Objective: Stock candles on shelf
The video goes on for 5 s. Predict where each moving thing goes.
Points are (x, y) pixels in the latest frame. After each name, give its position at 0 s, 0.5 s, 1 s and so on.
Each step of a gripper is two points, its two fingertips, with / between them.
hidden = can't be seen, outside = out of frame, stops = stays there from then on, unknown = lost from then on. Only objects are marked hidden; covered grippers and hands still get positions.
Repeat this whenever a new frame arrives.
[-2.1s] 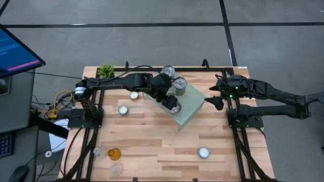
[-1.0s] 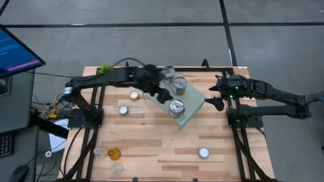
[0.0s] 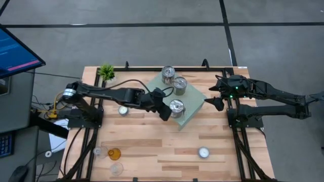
silver can: (177, 109) (186, 107) (189, 106) (189, 106) (189, 105) (190, 103) (190, 101) (189, 100) hidden hidden hidden
robot's left gripper: (168, 108)/(168, 108) (181, 102)/(181, 102) (172, 85)/(172, 85) (146, 75)/(146, 75) (134, 73)/(134, 73) (134, 75)/(134, 75) (136, 76)/(136, 76) (136, 78)/(136, 78) stops
robot's right gripper: (204, 100)/(209, 90) (204, 100)/(209, 89) (205, 104)/(206, 96) (187, 117)/(187, 117) (181, 114)/(181, 114) (188, 112)/(188, 112) (192, 108)/(192, 108) (183, 105)/(183, 105) (172, 100)/(172, 100) (180, 101)/(180, 101) (188, 99)/(188, 99)

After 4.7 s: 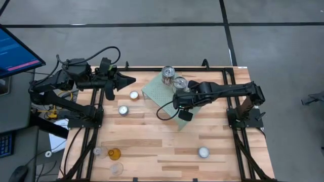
robot's left gripper: (135, 79)/(135, 79) (135, 80)/(135, 80) (135, 80)/(135, 80) (135, 80)/(135, 80) (135, 78)/(135, 78) (148, 91)/(148, 91) (171, 98)/(171, 98) (172, 88)/(172, 88) (174, 87)/(174, 87) (170, 85)/(170, 85) (175, 94)/(175, 94)
robot's right gripper: (184, 100)/(184, 100) (189, 98)/(189, 98) (189, 98)/(189, 98) (189, 96)/(189, 96) (189, 94)/(189, 94) (189, 84)/(189, 84) (215, 66)/(215, 66) (216, 70)/(216, 70) stops

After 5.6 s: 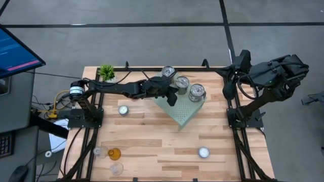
robot's left gripper: (179, 90)/(179, 90) (177, 89)/(177, 89) (162, 80)/(162, 80) (162, 79)/(162, 79) (164, 78)/(164, 78) (161, 76)/(161, 76) (132, 84)/(134, 87) (124, 96)/(130, 102) (130, 91)/(136, 97) (133, 90)/(138, 96) (133, 89)/(138, 95)
robot's right gripper: (215, 71)/(215, 71) (215, 71)/(215, 71) (214, 71)/(214, 71) (214, 71)/(214, 71) (214, 71)/(214, 71) (214, 71)/(214, 71) (212, 71)/(213, 70) (206, 76)/(209, 71) (203, 81)/(207, 72) stops

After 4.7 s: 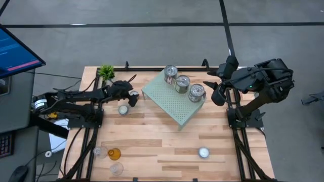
candle in orange holder: (134, 96) (134, 95) (133, 96) (131, 96) (130, 95) (133, 85) (140, 79) (161, 92) (173, 99) (180, 104) (183, 105)
robot's left gripper: (134, 88)/(139, 95) (135, 88)/(140, 94) (135, 91)/(140, 97) (135, 93)/(140, 99) (133, 91)/(138, 97) (133, 78)/(139, 84) (144, 73)/(149, 79) (166, 87)/(170, 94) (178, 96)/(181, 104) (187, 100)/(190, 109) (188, 102)/(191, 110)
robot's right gripper: (203, 82)/(207, 74) (203, 83)/(207, 75) (203, 83)/(207, 75) (203, 83)/(206, 75) (203, 83)/(206, 75) (203, 82)/(206, 75) (203, 82)/(206, 75) (202, 83)/(205, 76) (199, 85)/(202, 78) stops

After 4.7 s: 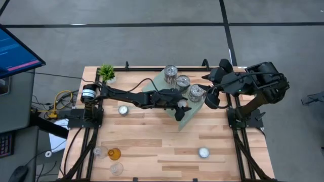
robot's left gripper: (188, 101)/(191, 109) (188, 102)/(191, 111) (188, 100)/(191, 109) (188, 99)/(191, 110) (171, 95)/(172, 101) (178, 105)/(178, 105) (180, 103)/(180, 103) (175, 105)/(175, 105) (180, 112)/(180, 112) (182, 110)/(182, 110) (165, 105)/(165, 108)
robot's right gripper: (198, 85)/(201, 78) (198, 85)/(201, 78) (198, 86)/(201, 78) (198, 88)/(201, 81) (198, 88)/(201, 81) (198, 89)/(200, 81) (198, 89)/(200, 82) (198, 89)/(200, 82) (198, 89)/(200, 82) (198, 89)/(200, 82) (206, 132)/(207, 124)

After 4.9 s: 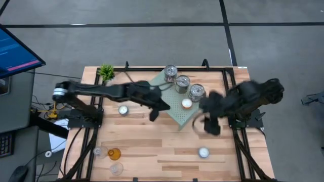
candle in grey holder: (204, 153) (204, 153) (204, 153) (204, 153) (204, 153) (203, 152) (202, 152) (193, 135) (181, 115) (166, 100) hidden
robot's left gripper: (170, 108)/(170, 109) (148, 92)/(146, 100) (145, 93)/(144, 102) (145, 93)/(144, 102) (145, 93)/(144, 101) (145, 94)/(144, 101) (145, 94)/(144, 101) (145, 94)/(144, 101) (142, 93)/(141, 101) (139, 92)/(137, 99) (139, 91)/(137, 99)
robot's right gripper: (200, 121)/(201, 114) (219, 157)/(221, 142) (210, 160)/(214, 146) (209, 160)/(212, 148) (200, 159)/(204, 147) (196, 158)/(200, 147) (198, 157)/(200, 148) (194, 153)/(196, 144) (177, 127)/(180, 117) (154, 99)/(160, 91) (155, 94)/(164, 91)

